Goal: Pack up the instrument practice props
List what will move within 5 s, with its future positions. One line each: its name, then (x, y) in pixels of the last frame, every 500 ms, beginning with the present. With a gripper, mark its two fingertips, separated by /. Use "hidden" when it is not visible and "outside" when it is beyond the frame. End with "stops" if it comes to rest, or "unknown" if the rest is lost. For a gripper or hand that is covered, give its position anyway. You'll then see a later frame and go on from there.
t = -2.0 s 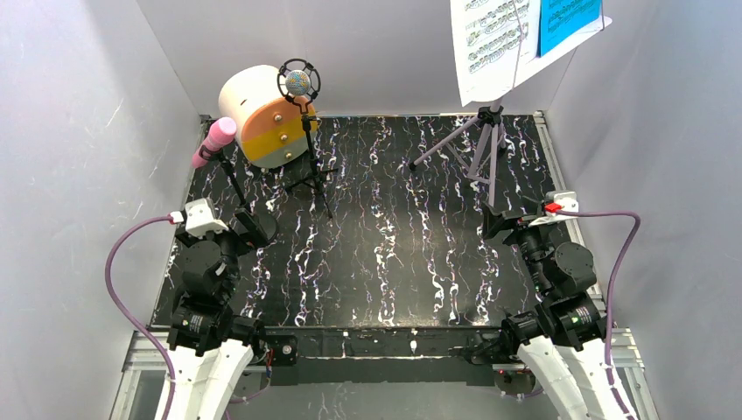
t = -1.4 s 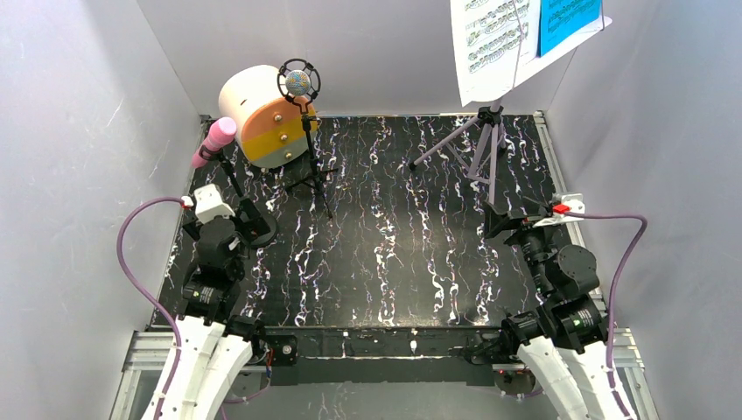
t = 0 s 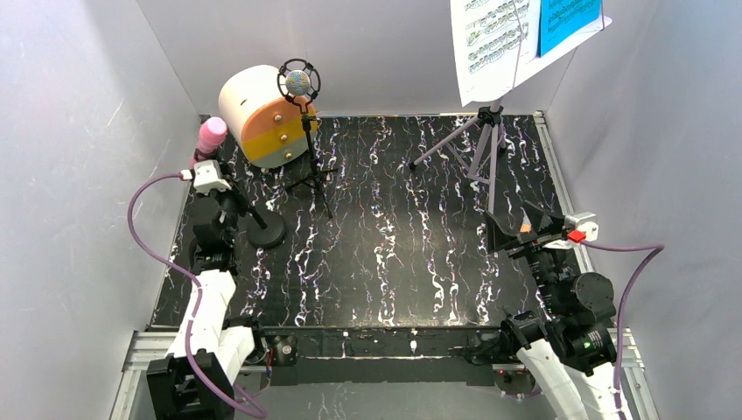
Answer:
pink microphone: (210, 138) (243, 143) (290, 139) (376, 163) (391, 167) (396, 166) (400, 166) (400, 166) stops
black round-base microphone stand: (250, 208) (281, 218) (330, 220) (377, 228) (385, 229) stops
robot's left gripper: (241, 179)/(243, 178) (275, 187)/(277, 187) (328, 187)/(329, 187) (386, 202)/(388, 203) (394, 191)/(410, 205) (365, 199)/(389, 216) (352, 219)/(376, 235) (346, 221)/(370, 236) (356, 223)/(377, 236) (368, 224)/(381, 230) (374, 224)/(381, 231)
robot's right gripper: (485, 210)/(521, 202) (460, 216)/(492, 202) (439, 217)/(464, 200) (428, 216)/(451, 196) (419, 214)/(440, 193) (398, 222)/(418, 199) (381, 219)/(401, 203) (383, 213)/(394, 205) (385, 212)/(389, 209) stops

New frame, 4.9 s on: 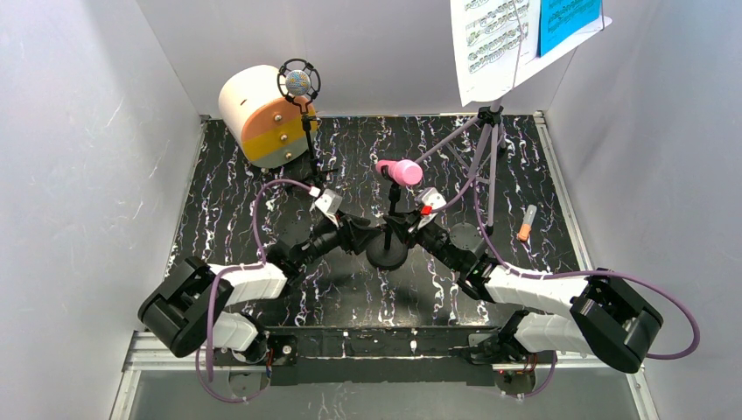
pink microphone: (400, 172) (399, 173) (399, 174) (398, 174) (398, 174) (395, 174) (391, 173) (387, 173) (382, 179) (386, 184) (388, 186)
robot's left gripper: (372, 224)/(380, 230) (381, 226)/(384, 230) (380, 227)/(382, 232) (381, 231)/(382, 234) (381, 230)/(382, 232) (380, 230)/(381, 230) (377, 231)/(378, 229) (377, 230)/(377, 227) (368, 223)/(374, 217) (354, 217)/(369, 226) (356, 224)/(370, 245)

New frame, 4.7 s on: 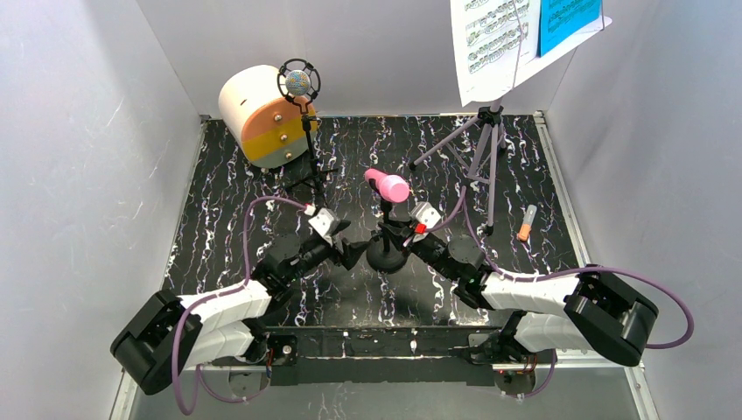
pink microphone: (388, 186) (388, 186) (387, 185) (386, 183) (385, 180) (385, 180) (390, 175) (393, 172) (393, 171) (381, 181) (379, 181)
robot's left gripper: (352, 225)/(369, 241) (362, 227)/(372, 250) (374, 237)/(378, 253) (375, 233)/(379, 246) (377, 232)/(379, 238) (377, 233)/(379, 239) (378, 232)/(382, 238) (381, 232)/(384, 233) (382, 232)/(383, 230) (371, 232)/(385, 232) (371, 228)/(381, 235)

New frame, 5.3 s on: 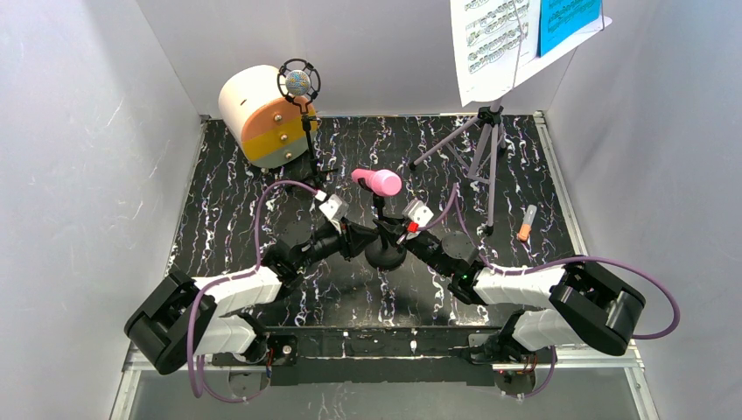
robot's left gripper: (376, 234)/(378, 236) (376, 232)/(377, 232) (375, 231)/(375, 230) (361, 227)/(367, 222) (343, 213)/(363, 218) (348, 214)/(372, 234) (340, 213)/(355, 241) (365, 229)/(371, 250) (374, 231)/(377, 243) (373, 230)/(375, 235) (374, 230)/(378, 234)

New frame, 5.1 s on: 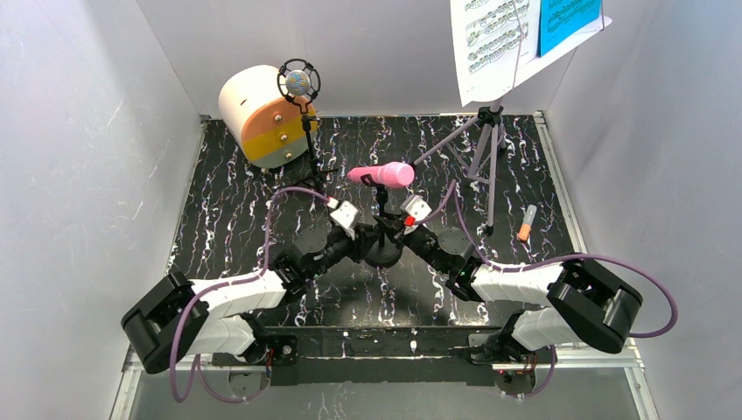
robot's left gripper: (374, 229)/(379, 233) (374, 232)/(376, 230) (370, 235)/(372, 227) (352, 222)/(366, 219) (346, 216)/(363, 235) (363, 224)/(369, 248) (370, 230)/(372, 245) (373, 230)/(374, 237) (371, 230)/(374, 236) (372, 233)/(378, 237) (371, 234)/(374, 232)

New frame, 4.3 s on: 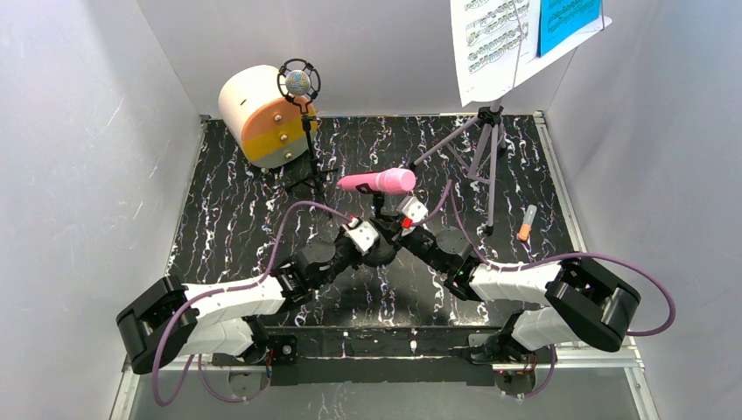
robot's left gripper: (372, 232)/(378, 238) (371, 235)/(375, 234) (364, 230)/(365, 227) (349, 227)/(361, 221) (356, 229)/(368, 227) (362, 228)/(365, 227) (342, 228)/(358, 231) (354, 224)/(365, 244) (366, 232)/(370, 250) (370, 235)/(370, 244) (371, 232)/(372, 238)

